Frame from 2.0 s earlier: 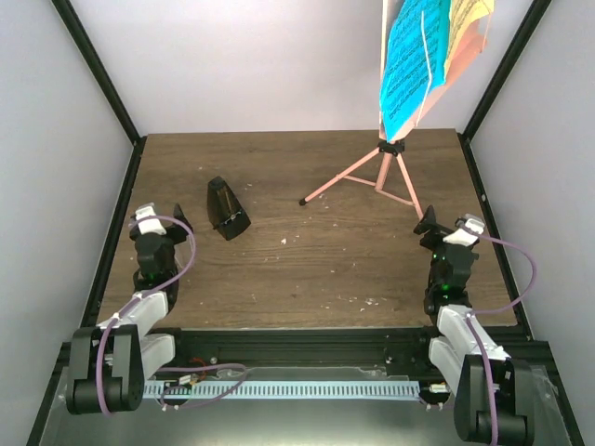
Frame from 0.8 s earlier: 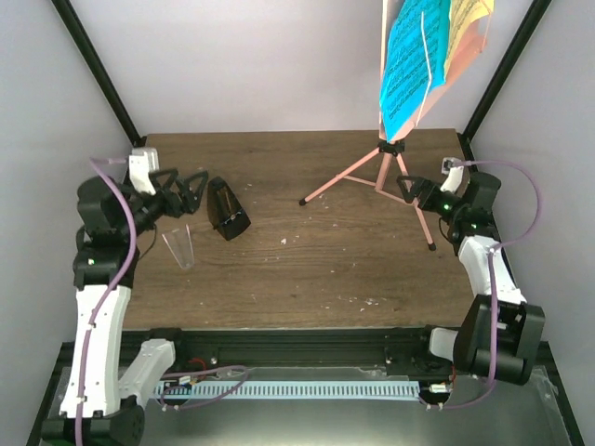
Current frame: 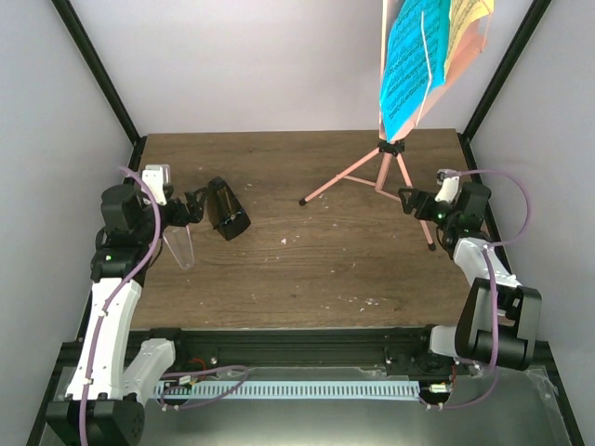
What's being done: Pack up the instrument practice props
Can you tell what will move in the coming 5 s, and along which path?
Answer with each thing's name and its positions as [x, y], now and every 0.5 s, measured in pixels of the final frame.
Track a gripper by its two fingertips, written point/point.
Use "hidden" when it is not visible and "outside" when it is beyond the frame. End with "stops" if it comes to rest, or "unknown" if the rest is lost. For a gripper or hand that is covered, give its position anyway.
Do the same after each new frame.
pink music stand with sheet music: [403, 121] [397, 119] [382, 116] [382, 116] [382, 116] [381, 116] [365, 114] [363, 114] [364, 114] [378, 113] [406, 110]
robot's right gripper: [400, 190]/[423, 194] [390, 194]/[410, 195] [370, 200]/[388, 198] [369, 194]/[394, 193] [371, 186]/[394, 183] [361, 189]/[377, 185] [347, 197]/[359, 192] [349, 196]/[362, 191] [351, 177]/[355, 175] [359, 179]/[362, 178] [375, 180]/[379, 181]

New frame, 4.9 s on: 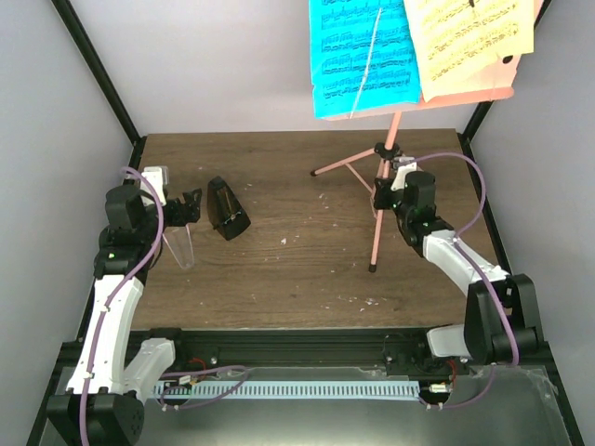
pink music stand with sheet music: [409, 110] [396, 111] [391, 111] [389, 111] [389, 111] [389, 111] [389, 111] [382, 104] [383, 95] stops
robot's left gripper: [167, 190]/[201, 190] [166, 190]/[200, 190] [166, 190]/[200, 190] [165, 191]/[199, 190] [162, 191]/[197, 190] [161, 191]/[196, 190] [161, 191]/[196, 190] [161, 191]/[196, 190] [161, 192]/[196, 190] [168, 196]/[199, 188] [197, 187]/[228, 179]
robot's right gripper: [376, 180]/[380, 180] [353, 183]/[356, 184] [343, 183]/[349, 185] [334, 181]/[364, 186] [355, 184]/[383, 182] [345, 193]/[360, 190] [346, 188]/[351, 187] [342, 178]/[344, 178] [343, 161]/[347, 161] [347, 169]/[370, 172] [358, 189]/[383, 187]

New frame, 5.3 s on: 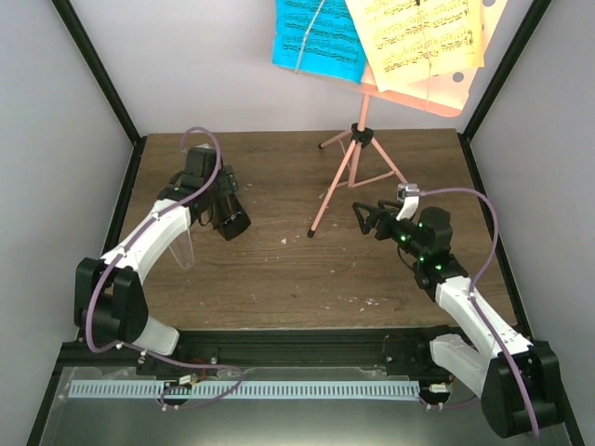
black metronome: [227, 210] [230, 211] [240, 215] [250, 220] [249, 221] [253, 227] [273, 248] [293, 269] [297, 273] stops
robot's left gripper: [203, 183]/[230, 175] [210, 180]/[230, 178] [231, 185]/[251, 190] [231, 191]/[262, 194] [231, 189]/[253, 189] [237, 197]/[256, 201] [282, 227]/[296, 238] [297, 234]/[317, 258] [234, 180]/[267, 196] [216, 193]/[249, 205] [216, 195]/[249, 207]
robot's right gripper: [355, 204]/[379, 202] [351, 215]/[375, 213] [352, 216]/[375, 214] [353, 218]/[377, 216] [355, 218]/[379, 216] [354, 220]/[378, 218] [349, 225]/[371, 219] [339, 236]/[356, 220] [302, 261]/[316, 234] [280, 268]/[300, 238] [281, 262]/[305, 237]

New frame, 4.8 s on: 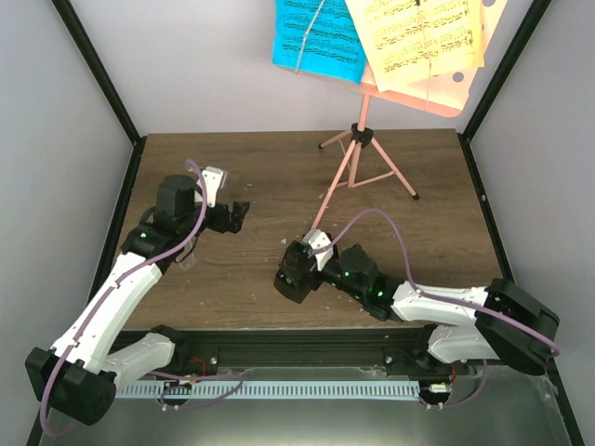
robot's right gripper: [279, 265]/[302, 237] [283, 263]/[306, 239] [287, 264]/[309, 241] [289, 263]/[308, 242] [289, 263]/[306, 245] [287, 262]/[303, 246] [289, 260]/[303, 246] [290, 259]/[303, 246] [289, 259]/[302, 245] stops

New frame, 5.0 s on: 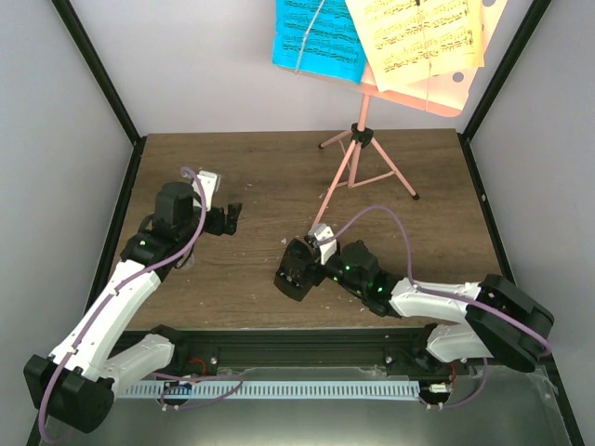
robot's left gripper: [206, 195]/[241, 205] [204, 194]/[240, 204] [259, 219]/[283, 233] [283, 247]/[300, 268] [286, 250]/[298, 267] [285, 250]/[295, 262] [286, 251]/[295, 262] [283, 248]/[296, 264] [259, 268]/[278, 275] [203, 230]/[227, 221] [199, 237]/[223, 225]
robot's right gripper: [285, 258]/[305, 238] [294, 249]/[318, 222] [358, 218]/[384, 219] [364, 222]/[386, 225] [364, 223]/[385, 226] [364, 223]/[385, 226] [364, 224]/[385, 227] [363, 224]/[384, 228] [323, 280]/[340, 274] [301, 314]/[325, 299] [294, 296]/[323, 284]

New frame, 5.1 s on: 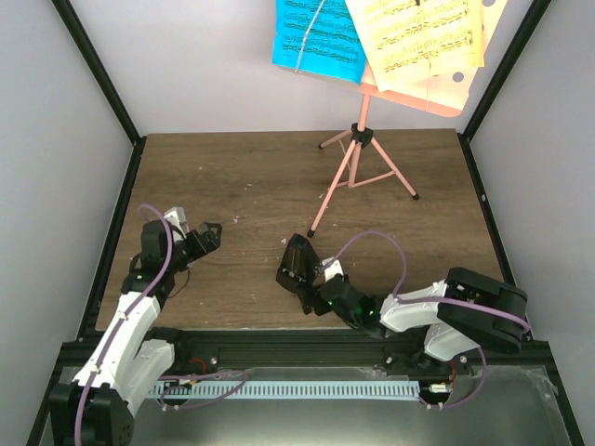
black metronome: [298, 265] [304, 246] stops
clear plastic metronome cover: hidden [180, 247] [180, 247] [180, 247] [182, 247] [193, 246] [218, 251] [236, 266] [241, 268] stops
robot's left gripper: [196, 238]/[221, 226] [180, 243]/[205, 229] [178, 239]/[192, 230] [185, 240]/[193, 236] [188, 238]/[190, 237] [195, 234]/[196, 233] [226, 241]/[226, 240] [239, 255]/[239, 255] [244, 255]/[244, 255] stops
robot's right gripper: [298, 289]/[327, 279] [313, 270]/[342, 264] [323, 261]/[352, 255] [327, 266]/[356, 260] [327, 267]/[356, 261] [331, 264]/[360, 258] [325, 266]/[350, 242] [273, 296]/[289, 255] [242, 308]/[251, 268] [235, 302]/[241, 271] [235, 295]/[241, 268]

